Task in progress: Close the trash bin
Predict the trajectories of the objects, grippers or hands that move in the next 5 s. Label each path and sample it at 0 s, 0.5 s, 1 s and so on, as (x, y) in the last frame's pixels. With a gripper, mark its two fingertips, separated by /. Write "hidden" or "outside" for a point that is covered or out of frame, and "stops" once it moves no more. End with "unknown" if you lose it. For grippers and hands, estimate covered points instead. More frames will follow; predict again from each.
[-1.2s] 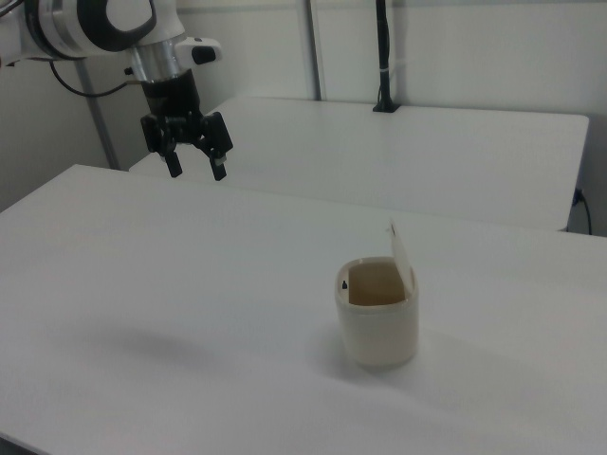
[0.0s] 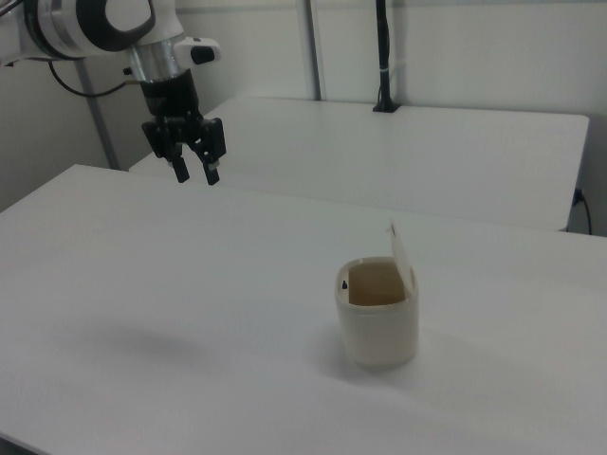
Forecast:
cream trash bin lid: (402, 260) (402, 260) (402, 260) (402, 260) (402, 260) (394, 264) (379, 272) (378, 277) stops
gripper: (215, 182)/(186, 181) (207, 186)/(207, 186) (306, 184)/(306, 183) (401, 214)/(401, 213) (418, 231)/(417, 231) (394, 250)/(394, 250) (371, 261)/(370, 260) (361, 274)/(361, 274) (361, 278)/(361, 278) (318, 225)/(317, 225) (224, 189)/(223, 189)

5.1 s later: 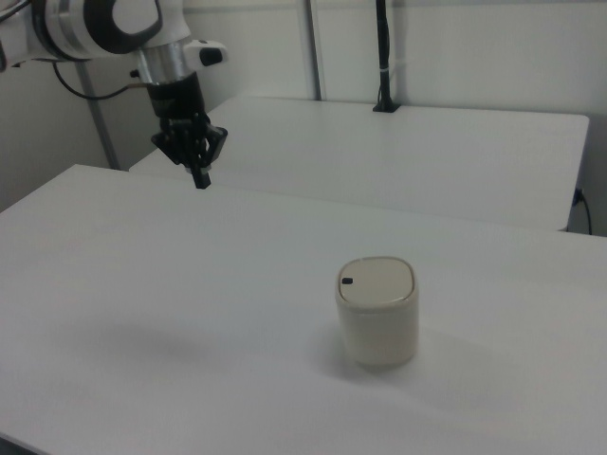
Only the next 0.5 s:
gripper: (207, 187)/(206, 187) (214, 183)/(181, 183)

